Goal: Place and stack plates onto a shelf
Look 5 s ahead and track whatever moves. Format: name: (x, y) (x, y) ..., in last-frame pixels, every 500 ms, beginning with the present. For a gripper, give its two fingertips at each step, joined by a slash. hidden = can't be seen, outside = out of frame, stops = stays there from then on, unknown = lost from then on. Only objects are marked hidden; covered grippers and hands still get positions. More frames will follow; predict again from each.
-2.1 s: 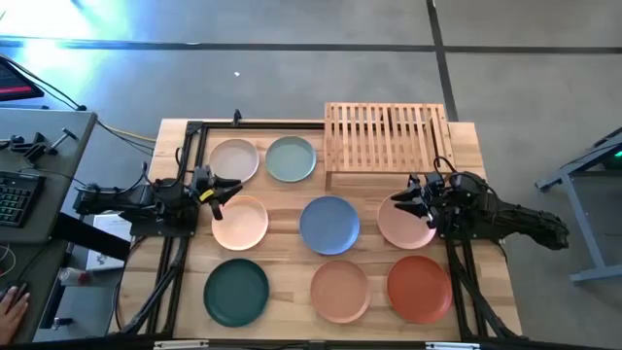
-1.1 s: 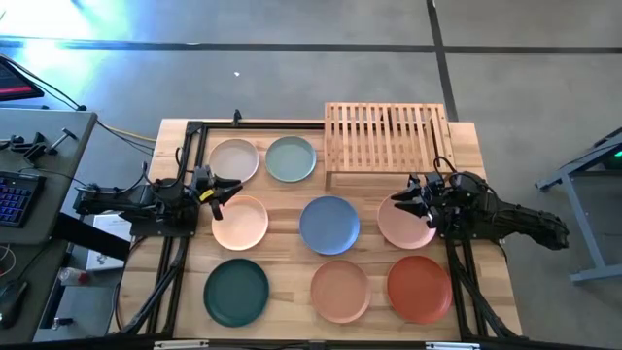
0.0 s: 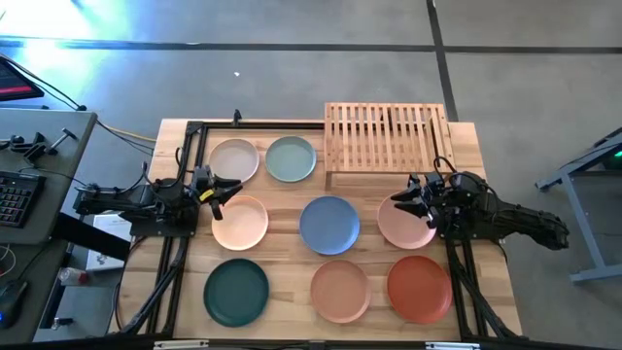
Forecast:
robot's left gripper: (241, 183)/(243, 187) (241, 182)/(242, 187) (241, 183)/(242, 185) (240, 179)/(241, 181) (239, 177)/(240, 179) (233, 166)/(233, 168) (219, 153)/(217, 155) (210, 139)/(209, 142) (218, 138)/(219, 142) (229, 148)/(231, 152) (229, 148)/(231, 153)
robot's right gripper: (394, 205)/(392, 199) (394, 205)/(392, 199) (394, 205)/(392, 199) (393, 201)/(391, 195) (393, 201)/(391, 195) (393, 198)/(391, 194) (428, 185)/(423, 178) (438, 171)/(433, 162) (390, 184)/(386, 178) (366, 222)/(363, 217) (347, 243)/(347, 238)

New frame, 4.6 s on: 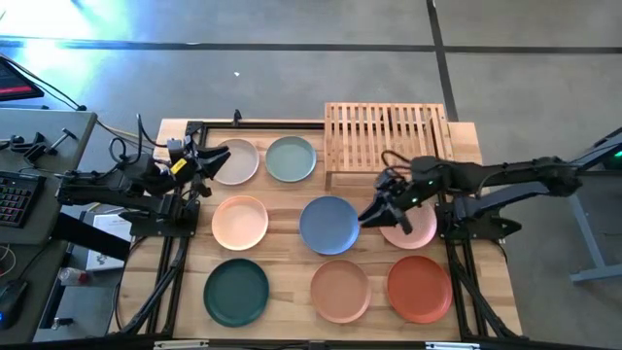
salmon-brown plate: (340, 292) (340, 292) (340, 292) (340, 292) (340, 292) (340, 292) (342, 294) (346, 299) (343, 287) (345, 247) (355, 189)
robot's right gripper: (361, 226)/(358, 221) (347, 248)/(348, 244) (349, 270)/(353, 265) (354, 270)/(358, 264) (357, 270)/(360, 265) (356, 272)/(360, 267) (360, 273)/(360, 272) (360, 274)/(360, 274) (358, 266)/(358, 266) (363, 228)/(363, 228) (382, 182)/(382, 182)

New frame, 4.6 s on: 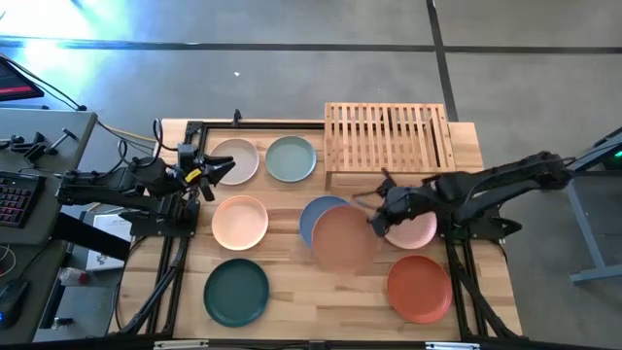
salmon-brown plate: (345, 239) (358, 176) (365, 122) (360, 106) (352, 123) (353, 130) (355, 131) stops
robot's right gripper: (368, 218)/(368, 218) (385, 172)/(385, 172) (399, 103)/(399, 103) (384, 98)/(384, 98) (373, 114)/(373, 114) (377, 120)/(377, 120) (378, 122)/(378, 122) stops

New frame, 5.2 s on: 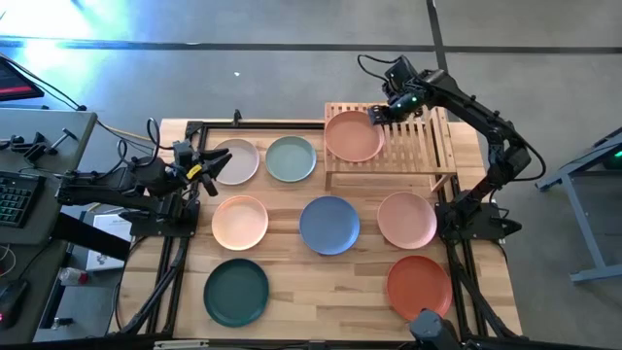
off-white plate: (233, 161) (233, 161) (233, 161) (233, 161) (233, 161) (233, 161) (233, 161) (233, 161) (229, 163) (240, 150) (261, 125)
robot's left gripper: (230, 151)/(232, 155) (235, 148)/(239, 152) (235, 144)/(239, 148) (239, 158)/(243, 162) (243, 169)/(247, 172) (244, 175)/(248, 177) (246, 178)/(250, 181) (245, 181)/(248, 183) (242, 185)/(242, 185) (247, 176)/(247, 176) (260, 151)/(260, 151)
robot's right gripper: (377, 122)/(381, 121) (375, 98)/(379, 97) (370, 97)/(373, 95) (364, 103)/(368, 101) stops

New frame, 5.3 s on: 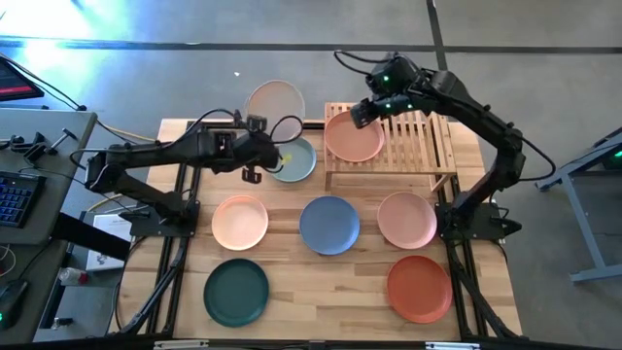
off-white plate: (275, 109) (286, 131) (297, 154) (302, 168) (302, 171) (307, 173) (316, 166) (331, 145) (346, 119) (353, 114) (355, 121)
robot's left gripper: (270, 144)/(270, 144) (279, 162)/(279, 162) (284, 185)/(284, 185) (284, 192)/(284, 192) (285, 192)/(284, 194) (286, 194)/(284, 201) (288, 192)/(287, 199) (286, 169)/(286, 177) (280, 149)/(282, 157) (274, 139)/(277, 146) (269, 131)/(273, 138)
robot's right gripper: (357, 112)/(361, 109) (348, 126)/(352, 124) (332, 154)/(337, 152) (328, 164)/(331, 163) (329, 165)/(329, 165) (331, 167)/(331, 167) (341, 157)/(341, 157) (358, 128)/(358, 128) (377, 102)/(377, 102) (375, 112)/(375, 112) (376, 117)/(376, 117)

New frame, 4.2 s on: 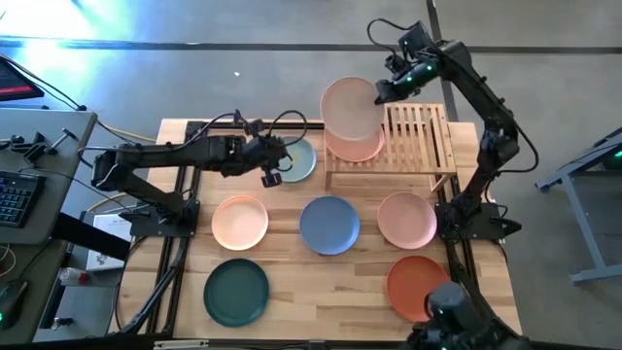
off-white plate: (353, 109) (354, 117) (355, 125) (356, 129) (355, 132) stops
robot's left gripper: (277, 144)/(279, 151) (271, 135)/(275, 141) (268, 129)/(271, 135) (266, 127)/(270, 133) (266, 127)/(270, 133) (266, 129)/(270, 135) (267, 133)/(271, 140) (270, 151)/(273, 157) (269, 166)/(269, 172) (274, 170)/(273, 176) (279, 172)/(277, 179)
robot's right gripper: (375, 103)/(375, 103) (376, 114)/(376, 114) (375, 119)/(375, 119) (377, 120)/(377, 120) (376, 119)/(379, 119) (378, 123)/(382, 122) (378, 122)/(381, 120) (359, 149)/(362, 145) (348, 169)/(352, 166) (346, 182)/(351, 179) (343, 183)/(347, 180)

